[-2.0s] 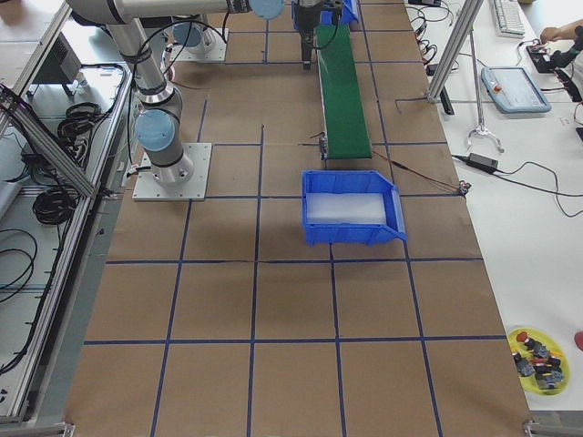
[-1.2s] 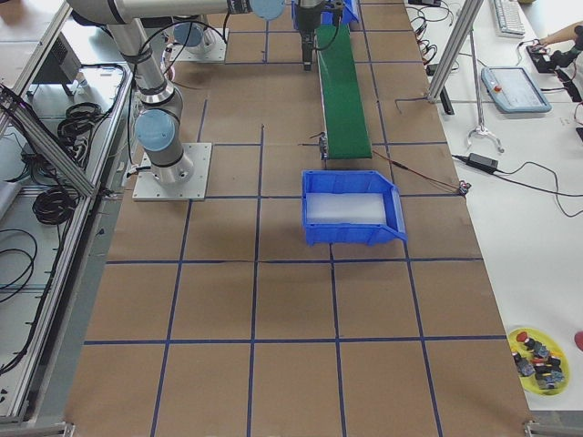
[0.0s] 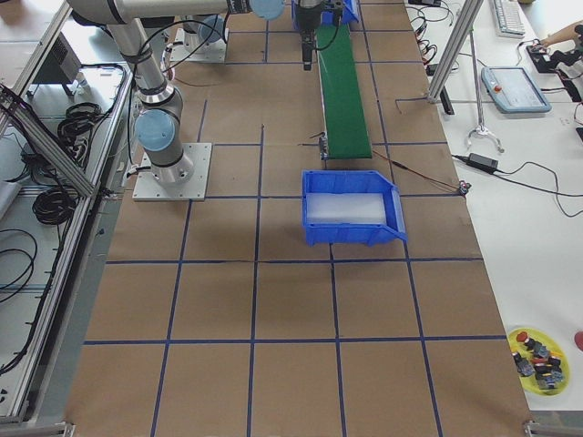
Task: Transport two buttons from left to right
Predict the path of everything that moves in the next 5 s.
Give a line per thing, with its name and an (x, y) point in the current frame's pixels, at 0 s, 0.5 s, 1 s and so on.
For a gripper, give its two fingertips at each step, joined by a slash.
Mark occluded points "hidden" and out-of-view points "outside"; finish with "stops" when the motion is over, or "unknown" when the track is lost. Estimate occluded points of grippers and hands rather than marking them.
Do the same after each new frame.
robot's left gripper: outside outside outside outside/(308, 7) (308, 6)/(307, 14) (305, 10)/(305, 17) (306, 10)/(306, 13) outside outside outside outside

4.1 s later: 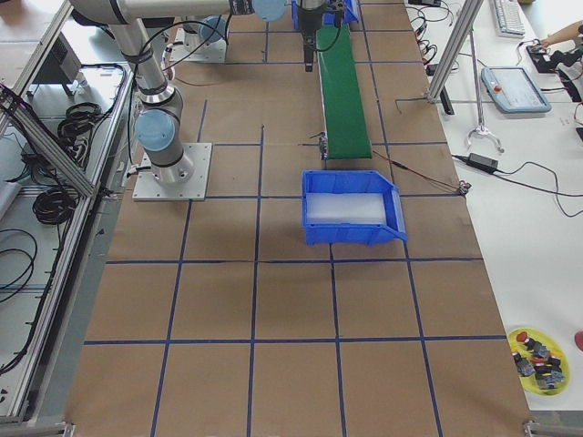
yellow-capped push button: hidden hidden hidden hidden hidden (331, 36) (331, 38) (332, 41) (332, 44) (332, 47) (332, 50)
robot's left gripper: outside outside outside/(332, 3) (332, 24)/(333, 29) (328, 34)/(328, 38) (331, 27)/(332, 36) outside/(342, 9) outside outside outside outside
robot's right gripper: (310, 55)/(309, 71) (310, 55)/(309, 72) (310, 55)/(308, 71) (309, 54)/(308, 71) (310, 55)/(308, 72) (310, 55)/(308, 72) (310, 55)/(309, 72) (310, 55)/(308, 72) (310, 55)/(309, 72) (311, 54)/(310, 71) (318, 44)/(317, 61)

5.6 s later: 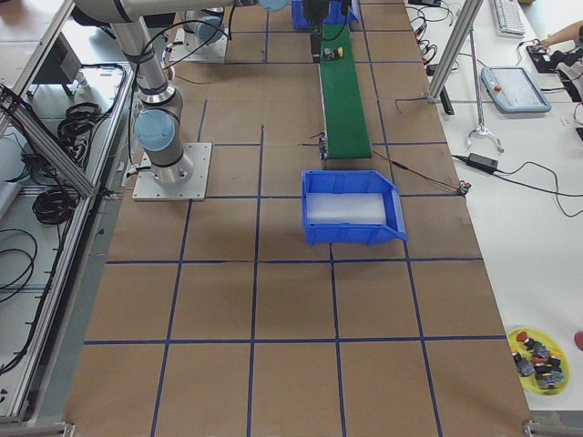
yellow-capped push button: (332, 53) (333, 56) (334, 59) (334, 62) (335, 65) (336, 69) (336, 72) (336, 76) (337, 80) (337, 84) (338, 87)
robot's left gripper: (325, 2)/(325, 11) (326, 6)/(326, 15) (328, 7)/(328, 11) outside outside outside outside (338, 15)/(340, 20) (334, 28)/(336, 32) stops

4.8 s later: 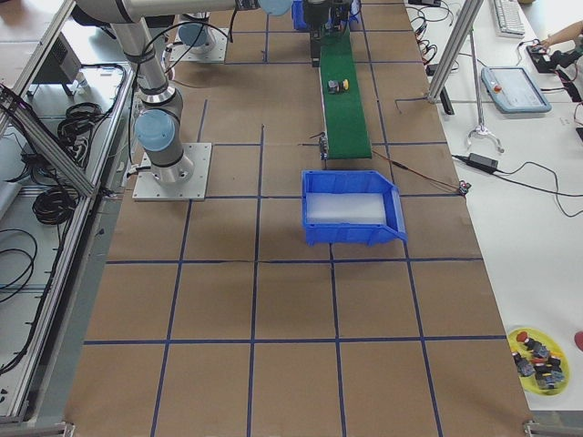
yellow-capped push button: (338, 86) (338, 90) (339, 94) (339, 98) (340, 102) (341, 106) (342, 110) (342, 114) (342, 118) (343, 121) (352, 129)
robot's left gripper: (332, 29)/(334, 33) (336, 23)/(338, 30) (340, 5)/(345, 16) outside outside outside stops
robot's right gripper: (316, 50)/(315, 67) (317, 49)/(316, 66) (317, 49)/(316, 66) (317, 50)/(316, 67) (327, 62)/(326, 79) (348, 78)/(348, 94) (356, 88)/(357, 105) (350, 99)/(350, 116) (345, 108)/(344, 125) (341, 116)/(341, 128) (345, 118)/(345, 125)

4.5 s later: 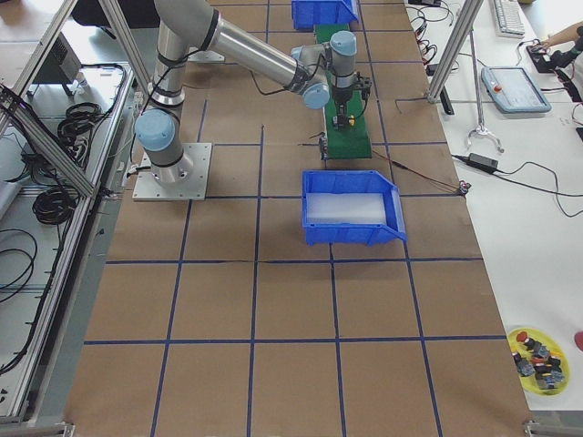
yellow-capped push button: (343, 121) (352, 130) (361, 139) (363, 169) (356, 193) (345, 200) (334, 206) (329, 208) stops
red-capped push button: hidden hidden hidden hidden (341, 69) (342, 73) (342, 77) (343, 80) (343, 84) (344, 88) (344, 93)
robot's right gripper: (341, 117)/(341, 128) (346, 117)/(345, 124) (357, 127)/(356, 135) (364, 171)/(365, 181) (353, 195)/(353, 205) (338, 201)/(338, 211) (330, 206)/(330, 216) (333, 197)/(332, 221) (346, 186)/(346, 210) (357, 142)/(357, 168) (357, 91)/(357, 113)

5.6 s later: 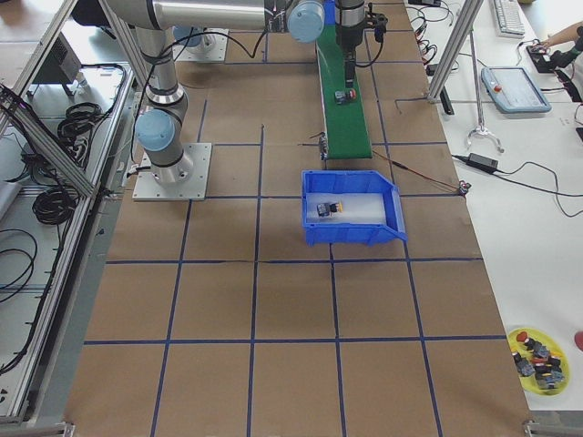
red-capped push button: (345, 96) (346, 100) (346, 104) (346, 108) (347, 111) (348, 115) (349, 118) (350, 121) (353, 120) (362, 128) (379, 151)
robot's right gripper: (349, 69)/(349, 87) (349, 80)/(350, 98) (348, 93)/(349, 111) (351, 99)/(352, 116) (346, 101)/(345, 118) (343, 105)/(342, 121) (341, 109)/(340, 126) (345, 115)/(344, 131) (340, 122)/(340, 129) (355, 125)/(356, 134) (371, 167)/(372, 178)

